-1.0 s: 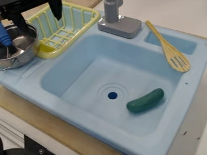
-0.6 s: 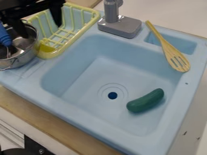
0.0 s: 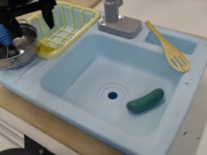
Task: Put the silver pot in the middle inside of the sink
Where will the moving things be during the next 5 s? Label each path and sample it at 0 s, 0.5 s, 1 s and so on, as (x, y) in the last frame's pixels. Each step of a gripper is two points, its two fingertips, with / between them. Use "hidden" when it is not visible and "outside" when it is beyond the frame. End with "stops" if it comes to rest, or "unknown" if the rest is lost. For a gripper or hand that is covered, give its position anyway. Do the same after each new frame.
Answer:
silver pot: (14, 45) (14, 45) (14, 45) (15, 46) (16, 48) (31, 51) (52, 51) (75, 60) (93, 68) (102, 73) (105, 79)
spoon with blue handle: (6, 40) (6, 40) (6, 40) (7, 41) (9, 41) (25, 41) (45, 38) (68, 48) (85, 55) (95, 60) (99, 66)
black robot gripper: (19, 39)/(52, 29) (29, 43)/(60, 36) (29, 48)/(54, 44) (34, 49)/(48, 49) (41, 50)/(47, 50) (55, 48)/(62, 52) (75, 50)/(83, 54) (97, 61)/(105, 65) (115, 71)/(122, 75) (124, 78)/(131, 82) (126, 86)/(132, 90)

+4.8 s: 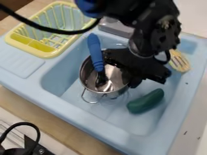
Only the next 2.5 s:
silver pot: (104, 77) (105, 83) (103, 83) stops
spoon with blue handle: (99, 63) (99, 70) (98, 71) stops
black robot gripper: (127, 84)/(133, 88) (125, 89)/(132, 93) (119, 85)/(131, 88) (110, 80)/(136, 85) (93, 71)/(124, 75) (79, 62)/(110, 64)

